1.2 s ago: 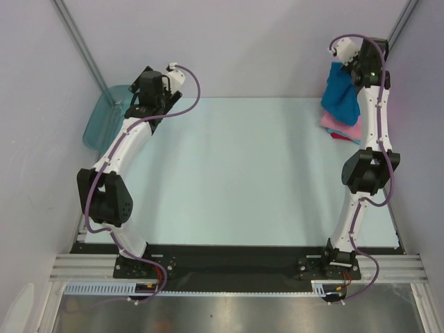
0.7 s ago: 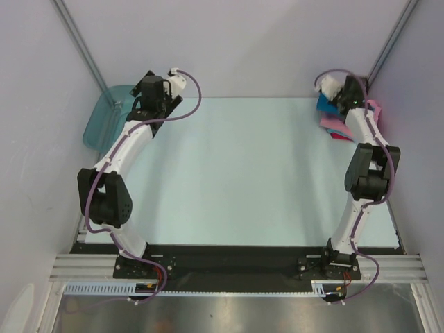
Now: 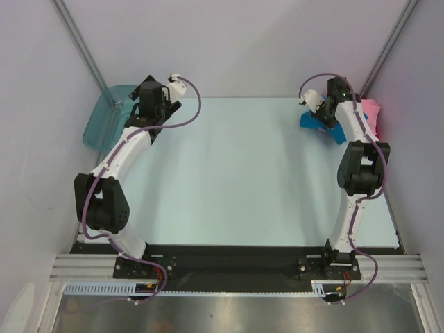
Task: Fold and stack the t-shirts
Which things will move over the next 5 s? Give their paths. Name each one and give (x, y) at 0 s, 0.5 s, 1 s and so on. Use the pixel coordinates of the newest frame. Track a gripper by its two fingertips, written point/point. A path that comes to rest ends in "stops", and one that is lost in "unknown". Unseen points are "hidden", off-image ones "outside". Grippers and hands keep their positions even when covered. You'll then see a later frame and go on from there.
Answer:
blue t-shirt: (332, 123) (352, 98) (361, 98) (359, 97) (363, 86) (365, 81) (362, 91) (355, 102) (353, 105) (352, 108) (350, 110)
robot's left gripper: (140, 91)/(159, 108) (140, 92)/(159, 109) (139, 89)/(159, 106) (139, 94)/(158, 111) (140, 94)/(159, 111) (144, 90)/(162, 108) (152, 90)/(167, 109) (151, 86)/(166, 105) (151, 87)/(165, 106) (148, 88)/(163, 107) (140, 98)/(162, 112)
robot's right gripper: (327, 126)/(327, 126) (368, 77)/(368, 77) (376, 62)/(376, 62) (371, 74)/(371, 74) (383, 46)/(383, 46) (381, 59)/(381, 59) (373, 80)/(373, 80) (356, 94)/(356, 94) (338, 133)/(344, 125) (329, 133)/(345, 118) (287, 108)/(305, 95)

